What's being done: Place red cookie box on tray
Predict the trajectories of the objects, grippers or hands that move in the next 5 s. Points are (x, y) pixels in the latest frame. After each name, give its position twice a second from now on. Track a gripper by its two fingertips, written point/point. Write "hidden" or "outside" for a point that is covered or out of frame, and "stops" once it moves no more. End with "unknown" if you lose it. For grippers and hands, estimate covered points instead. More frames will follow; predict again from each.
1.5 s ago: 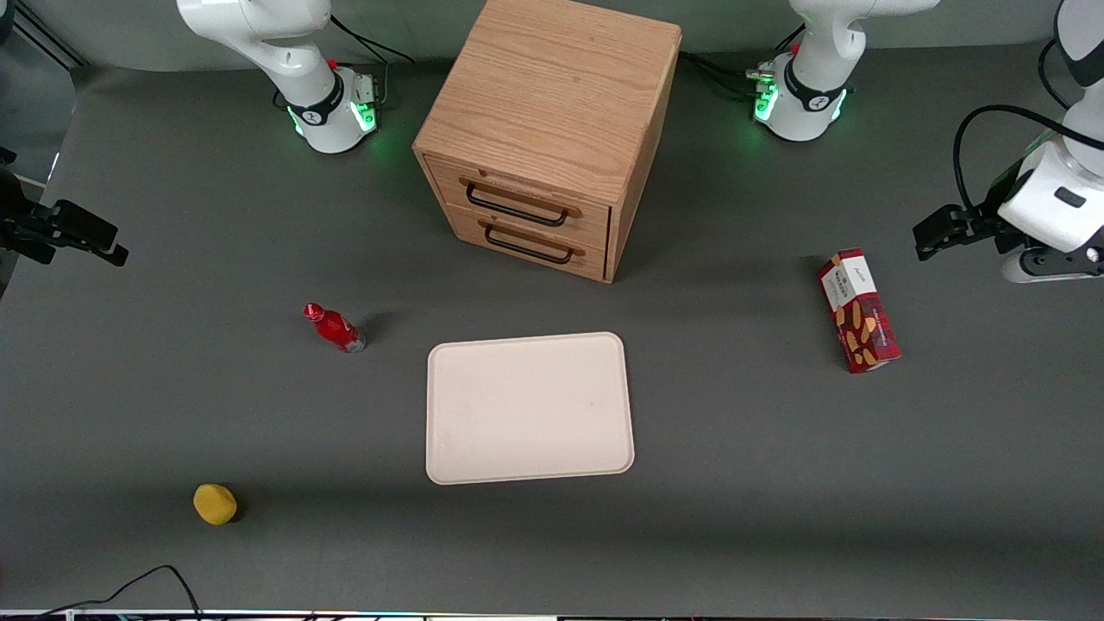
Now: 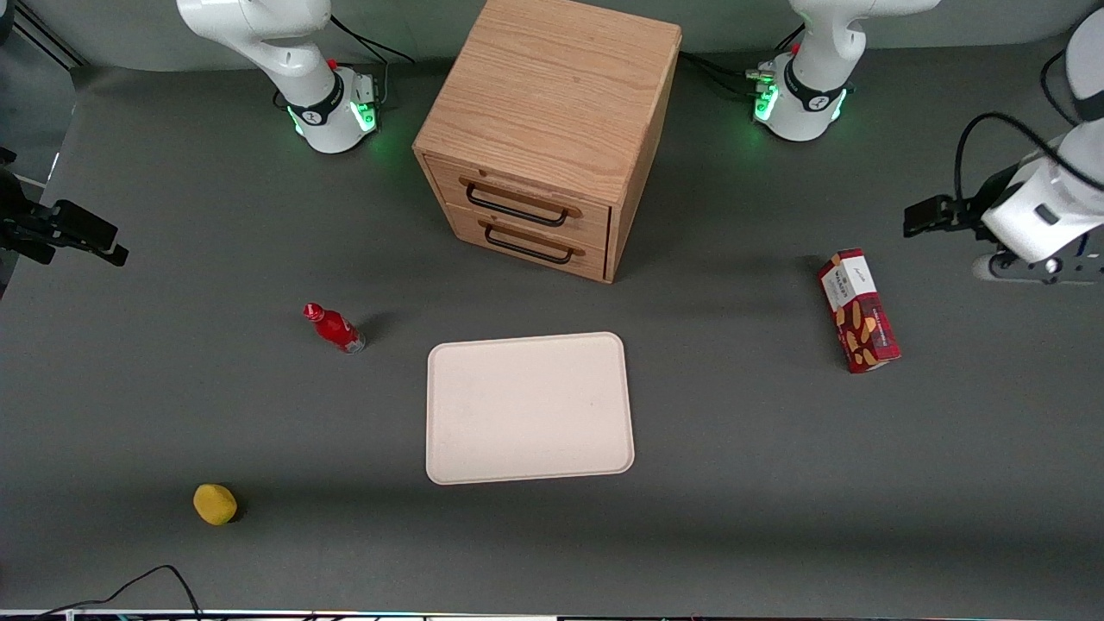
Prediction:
red cookie box: (859, 310) (859, 310) (859, 310) (859, 310) (858, 312) (865, 283) (854, 242) (825, 202) (691, 272) (617, 332) (601, 354)
gripper: (907, 231)/(974, 233) (875, 290)/(929, 288) (857, 310)/(907, 307) (848, 324)/(896, 321) (853, 326)/(874, 324) (859, 311)/(870, 311) (881, 240)/(892, 239) (836, 218)/(848, 216) (694, 298)/(704, 294) (626, 357)/(633, 350) (619, 381)/(627, 374)

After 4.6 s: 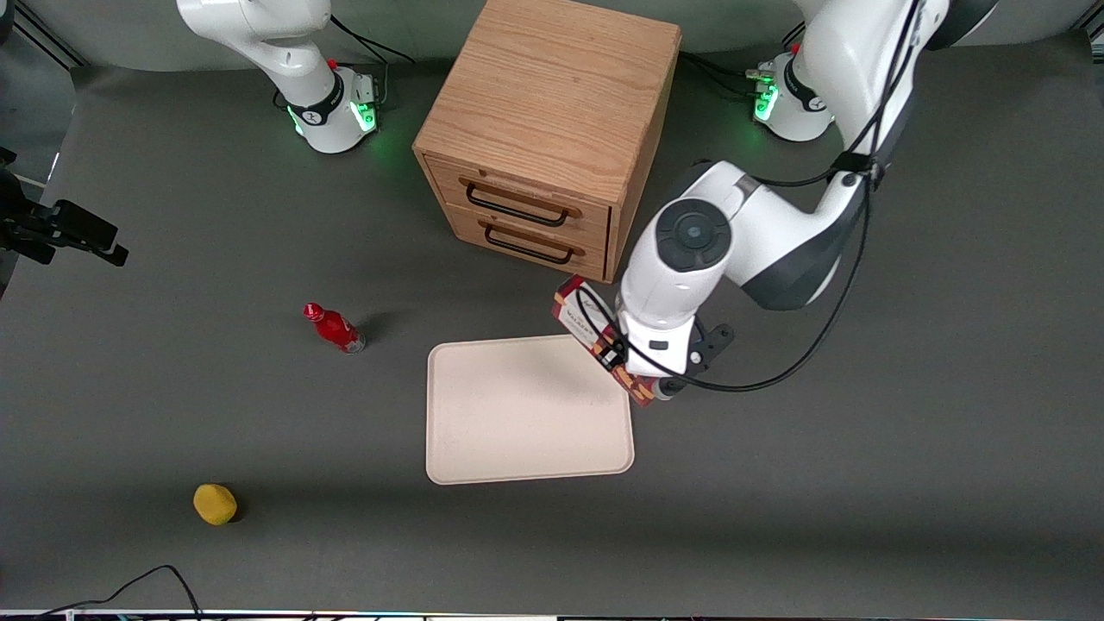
red cookie box: (605, 342) (601, 356) (596, 371) (592, 385) stops
gripper: (621, 360)/(628, 353) (615, 384)/(623, 377) (596, 396)/(605, 391) (595, 398)/(604, 395) (589, 399)/(599, 396) (590, 404)/(604, 400) (577, 409)/(622, 395) (599, 395)/(651, 384) (658, 320)/(720, 317) (815, 271)/(882, 274) (918, 241)/(990, 242)

